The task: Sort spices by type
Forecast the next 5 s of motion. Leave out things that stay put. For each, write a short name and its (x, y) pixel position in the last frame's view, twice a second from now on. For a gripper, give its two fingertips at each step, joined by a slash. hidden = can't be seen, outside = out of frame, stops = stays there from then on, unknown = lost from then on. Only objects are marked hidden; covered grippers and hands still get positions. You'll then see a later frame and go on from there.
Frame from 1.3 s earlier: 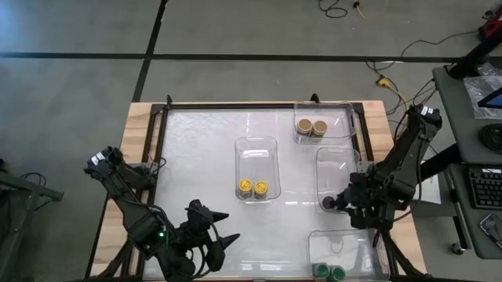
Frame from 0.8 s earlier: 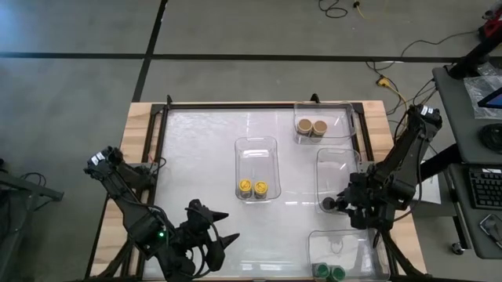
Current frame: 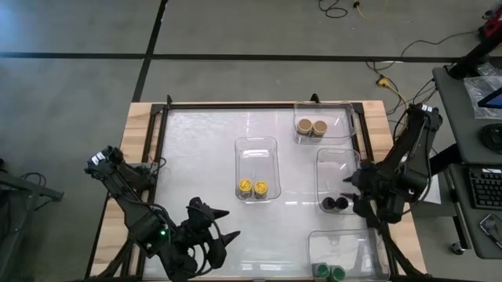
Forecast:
robot's left gripper: (230, 213)/(240, 231) (243, 213)/(253, 231) (268, 199)/(269, 219) (223, 162)/(220, 180) (195, 151)/(189, 168) (169, 143)/(163, 161) (180, 147)/(176, 166) (182, 146)/(180, 164) (183, 152)/(179, 170) (193, 167)/(187, 185) (196, 168)/(190, 185)
robot's right gripper: (340, 196)/(342, 184) (328, 202)/(328, 190) (312, 183)/(312, 176) (329, 154)/(329, 153) (348, 152)/(348, 152) (343, 166)/(343, 165) (329, 163)/(328, 163) (326, 153)/(325, 152) (321, 149)/(321, 149) (319, 167)/(318, 167) (318, 164)/(318, 163)

